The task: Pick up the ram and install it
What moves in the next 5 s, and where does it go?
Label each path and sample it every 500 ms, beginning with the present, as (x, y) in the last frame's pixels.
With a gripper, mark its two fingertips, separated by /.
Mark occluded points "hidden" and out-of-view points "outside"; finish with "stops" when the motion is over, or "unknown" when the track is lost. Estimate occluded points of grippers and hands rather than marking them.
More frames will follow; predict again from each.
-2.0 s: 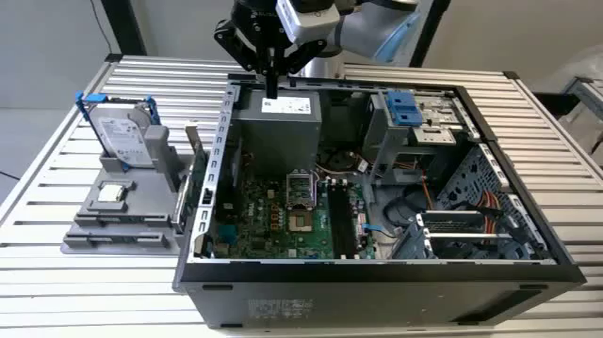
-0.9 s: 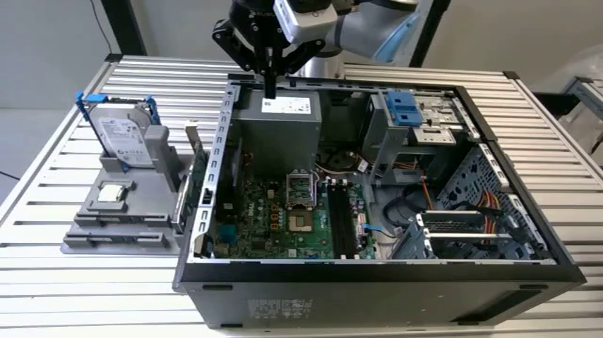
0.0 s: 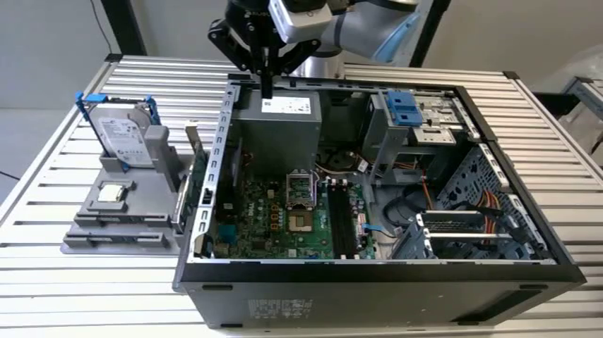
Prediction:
gripper: (268, 94)/(268, 94) (266, 94)/(266, 94) (263, 94)/(263, 94) (261, 94)/(261, 94) (259, 94)/(259, 94) (257, 94)/(257, 94) (255, 94)/(255, 94) (253, 94)/(253, 94) (251, 94)/(251, 94) stops

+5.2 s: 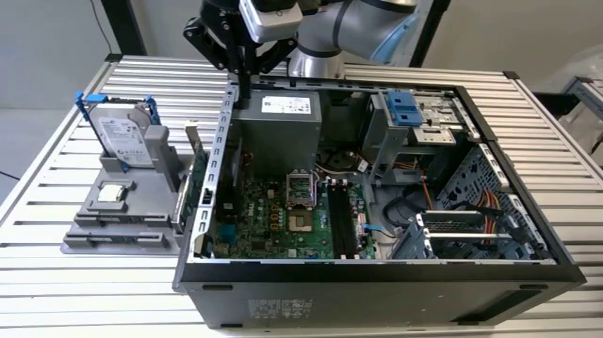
gripper: (247, 93)/(247, 93) (246, 93)/(246, 93) (244, 93)/(244, 93) (242, 93)/(242, 93) (239, 93)/(239, 93) (235, 93)/(235, 93) (231, 93)/(231, 93) (226, 93)/(226, 93) (222, 93)/(222, 93) (218, 93)/(218, 93) (214, 92)/(214, 92)

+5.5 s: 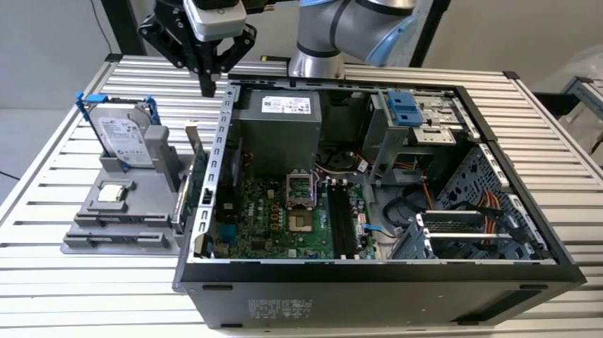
gripper: (210, 92)/(210, 92) (206, 92)/(206, 92) (202, 92)/(202, 92) (198, 92)/(198, 92) (194, 92)/(194, 92) (190, 92)/(190, 92) (186, 92)/(186, 92) (182, 92)/(182, 92) (177, 92)/(177, 92) (174, 91)/(174, 91) (169, 91)/(169, 91)

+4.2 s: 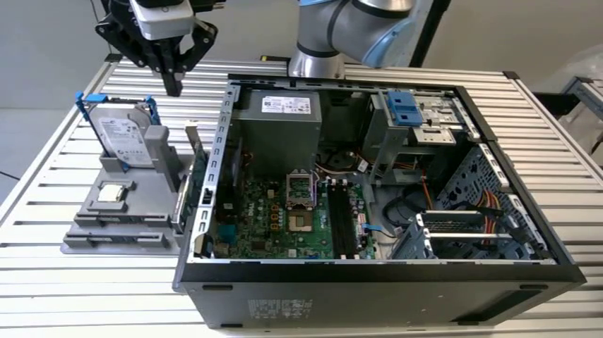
gripper: (176, 91)/(176, 91) (172, 91)/(172, 91) (167, 91)/(167, 91) (162, 91)/(162, 91) (158, 91)/(158, 91) (154, 91)/(154, 91) (151, 91)/(151, 91) (147, 91)/(147, 91) (143, 91)/(143, 91) (139, 91)/(139, 91) (136, 91)/(136, 91)

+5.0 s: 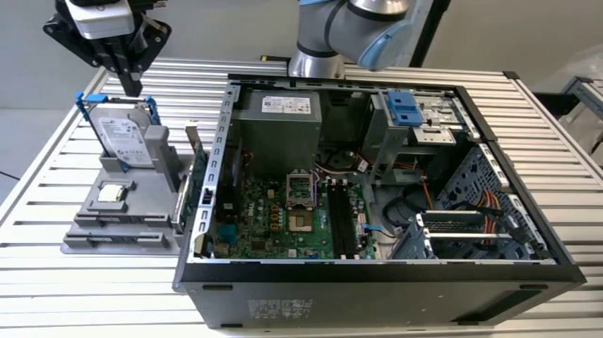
gripper: (136, 91)/(136, 91) (132, 91)/(132, 91) (128, 92)/(128, 92) (124, 92)/(124, 92) (120, 92)/(120, 92) (116, 92)/(116, 92) (112, 92)/(112, 92) (108, 93)/(108, 93) (104, 93)/(104, 93) (101, 93)/(101, 93) (97, 93)/(97, 93)

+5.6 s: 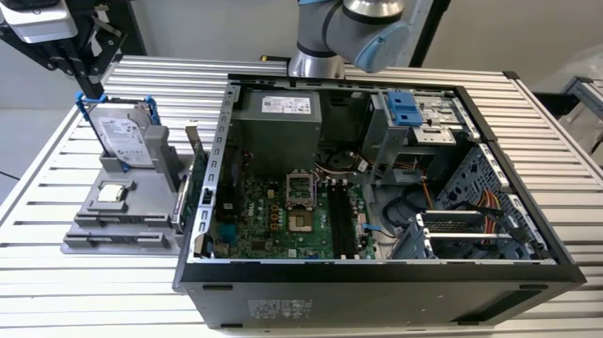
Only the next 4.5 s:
gripper: (96, 94)/(96, 94) (96, 94)/(96, 94) (95, 96)/(95, 96) (94, 97)/(94, 97) (94, 99)/(94, 99) (93, 101)/(93, 101) (92, 103)/(92, 103) (91, 105)/(91, 105) (89, 108)/(89, 108) (87, 111)/(87, 111)

